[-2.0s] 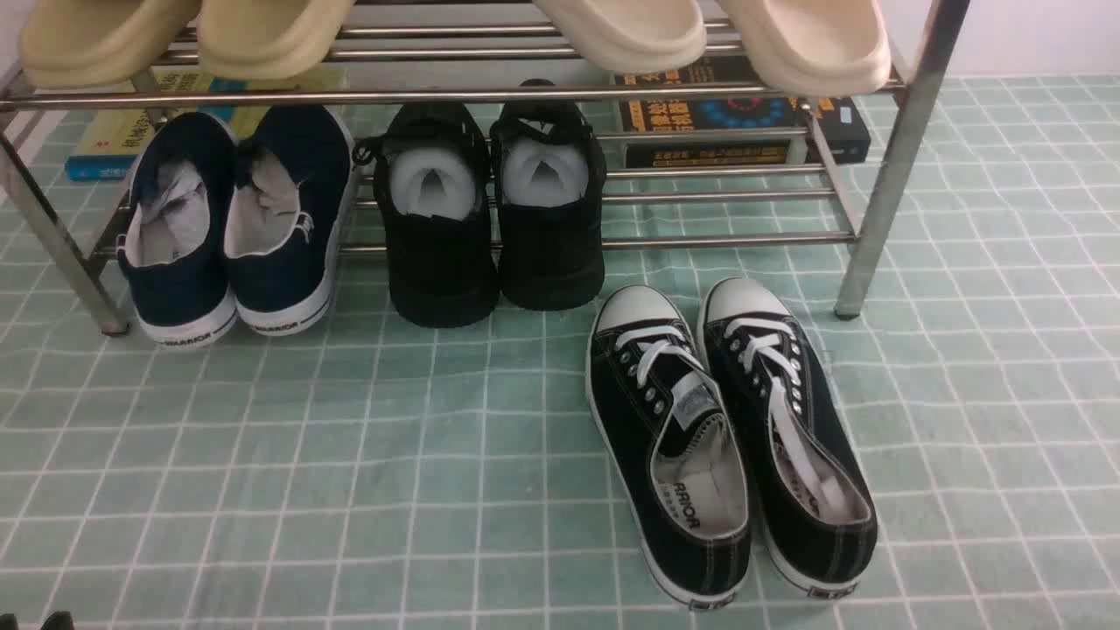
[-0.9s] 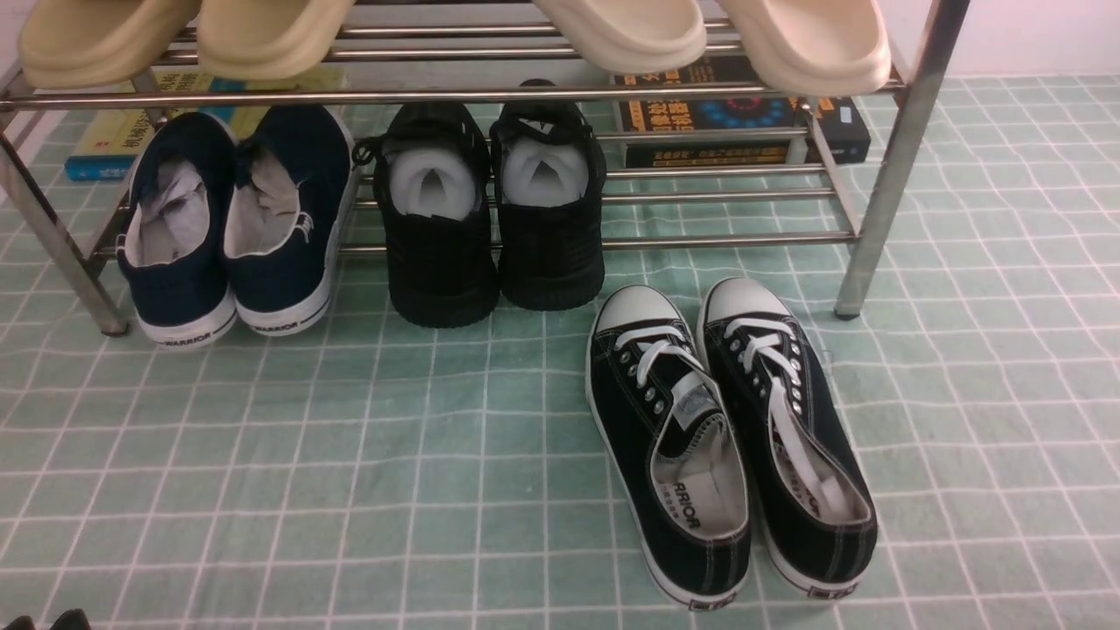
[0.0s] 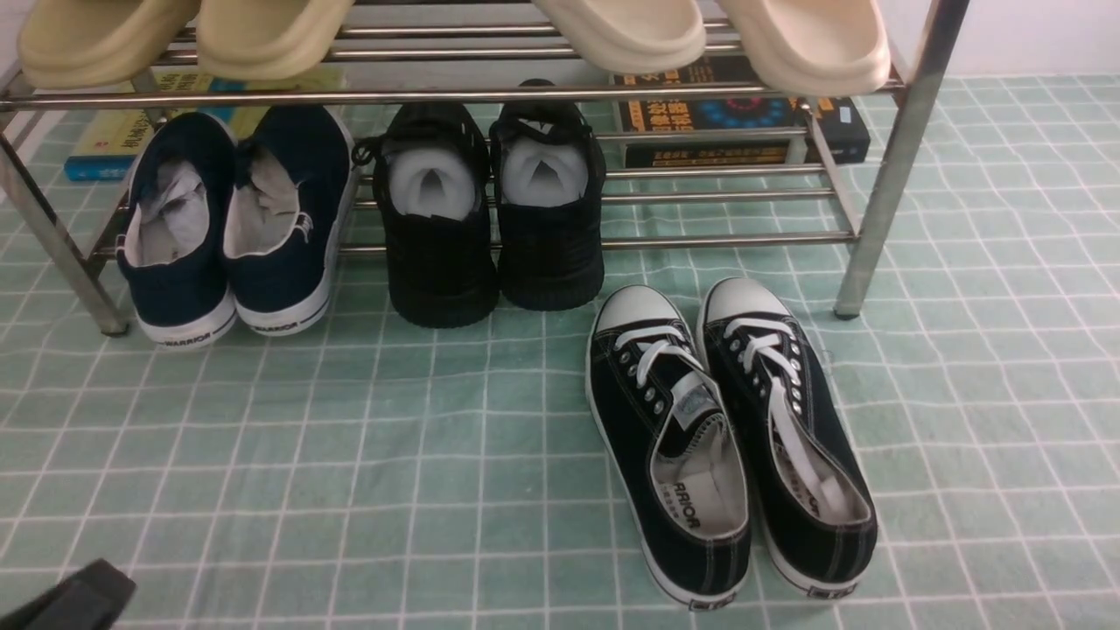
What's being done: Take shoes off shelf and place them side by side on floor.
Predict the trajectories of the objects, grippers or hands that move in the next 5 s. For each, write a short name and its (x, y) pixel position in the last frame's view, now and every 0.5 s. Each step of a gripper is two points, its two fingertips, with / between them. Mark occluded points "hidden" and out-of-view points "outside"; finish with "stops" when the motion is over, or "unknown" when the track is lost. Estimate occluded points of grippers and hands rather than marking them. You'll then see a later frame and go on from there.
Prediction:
navy slip-on shoe: (180, 229) (180, 229) (180, 229) (160, 246) (110, 287) (61, 328) (97, 428) (95, 432) (78, 455) (89, 490) (89, 490)
robot's left gripper: (93, 595)/(95, 593) (18, 517)/(19, 517) outside (87, 235)/(134, 212) (136, 271)/(159, 259) outside (12, 452)/(19, 450) (10, 460)/(17, 457) outside/(5, 450) outside (117, 278)/(137, 271)

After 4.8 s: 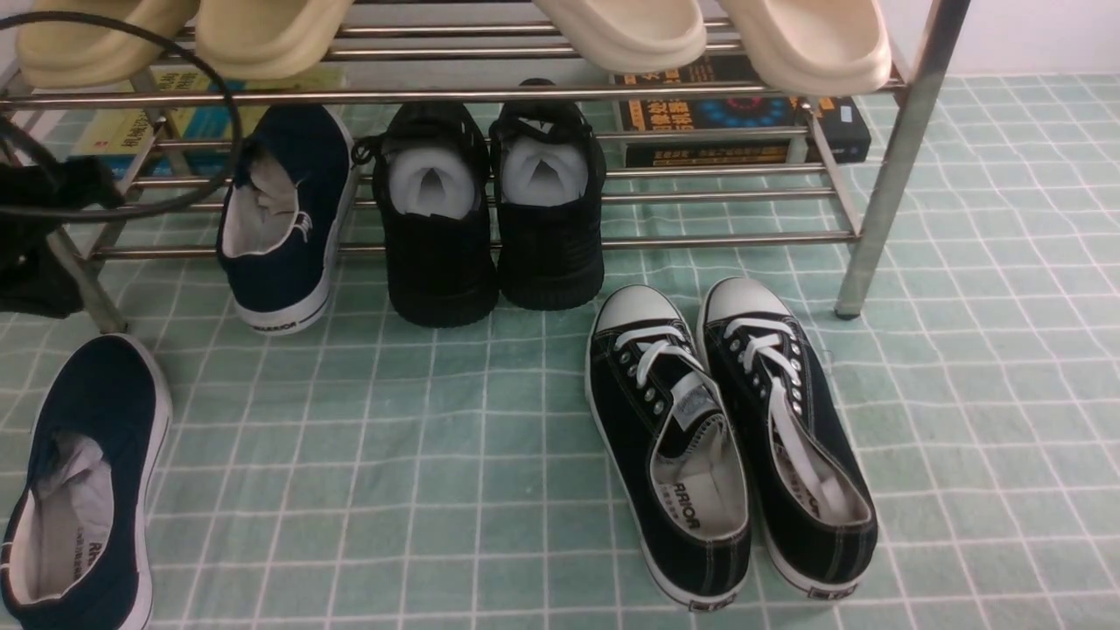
navy slip-on shoe: (287, 217) (287, 217) (266, 223) (227, 243) (213, 408) (222, 420) (232, 450) (236, 467) stops
robot's left gripper: (61, 293)/(63, 292) (178, 245)/(230, 232) (235, 270)/(261, 261) (141, 265)/(145, 264) (130, 459)/(134, 457) (153, 481)/(157, 479) (142, 498)/(179, 481) outside (99, 561)/(99, 561) (72, 558)/(72, 558) (44, 564)/(45, 564)

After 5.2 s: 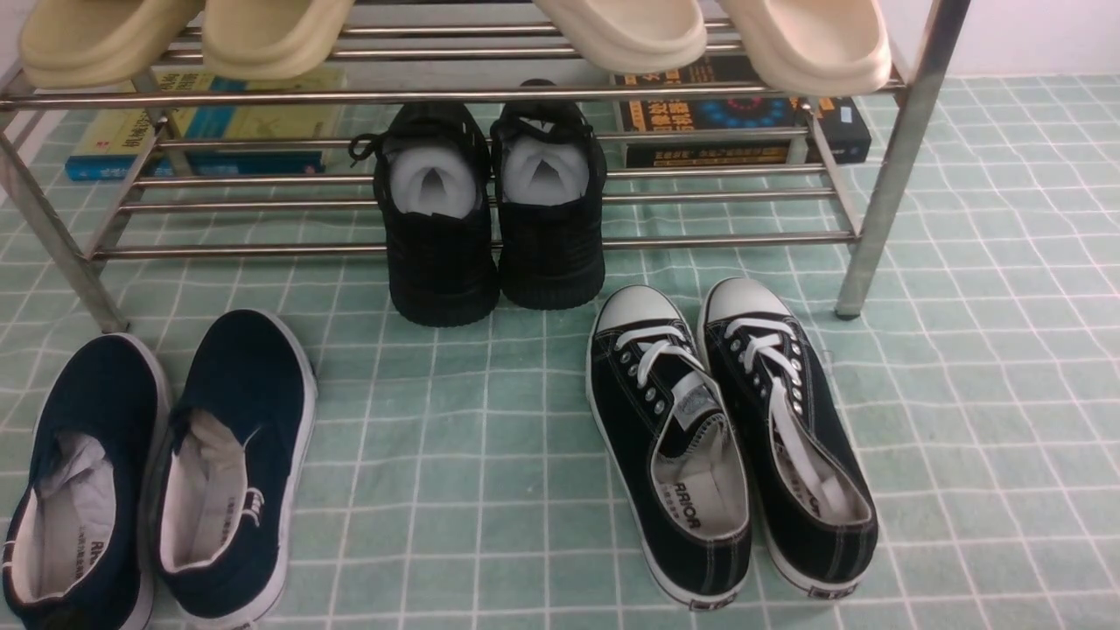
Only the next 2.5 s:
robot's left gripper: (53, 626)/(56, 626) outside stops

